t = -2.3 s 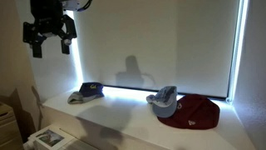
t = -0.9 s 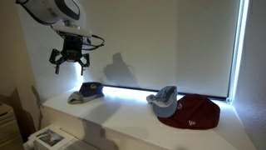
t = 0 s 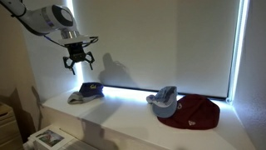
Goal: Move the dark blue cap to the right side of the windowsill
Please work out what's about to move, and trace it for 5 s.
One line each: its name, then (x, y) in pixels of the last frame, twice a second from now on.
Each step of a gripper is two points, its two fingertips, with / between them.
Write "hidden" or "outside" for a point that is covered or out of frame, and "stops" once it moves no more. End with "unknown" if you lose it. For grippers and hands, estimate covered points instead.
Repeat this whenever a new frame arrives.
black two-finger gripper: (74, 75)/(92, 70) (77, 80)/(93, 75) (79, 85)/(93, 81) (81, 88)/(95, 84) (82, 87)/(96, 84) (82, 88)/(95, 85) (83, 89)/(95, 86) (83, 89)/(93, 86) (84, 89)/(92, 86) (86, 88)/(91, 86) (90, 86)/(93, 85)

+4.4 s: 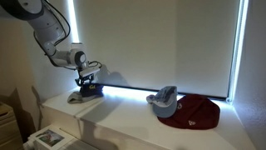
dark blue visor cap: (91, 90) (95, 89) (98, 87) (103, 79) (109, 81) (124, 66) (141, 42) (137, 36) (113, 55) (109, 72) (129, 71)
grey baseball cap: (82, 97) (85, 96) (89, 94) (96, 90) (100, 93) (115, 85) (134, 101) (141, 119) stops
black two-finger gripper: (85, 88)/(91, 86) (89, 87)/(93, 85) (93, 83)/(95, 83) (95, 73)/(97, 72) (99, 74)/(101, 73) (109, 60)/(111, 58) (122, 36)/(124, 34) (118, 30)/(120, 27) (100, 47)/(102, 46) (100, 62)/(102, 61) (118, 60)/(120, 58)

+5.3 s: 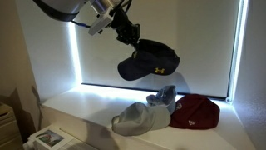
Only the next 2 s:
dark blue visor cap: (150, 60) (162, 42) (178, 20) (170, 34) (165, 100)
black two-finger gripper: (136, 49)/(138, 47) (145, 32)/(147, 30) (156, 13)/(159, 11) (152, 24)/(154, 22) (152, 37)/(157, 35)

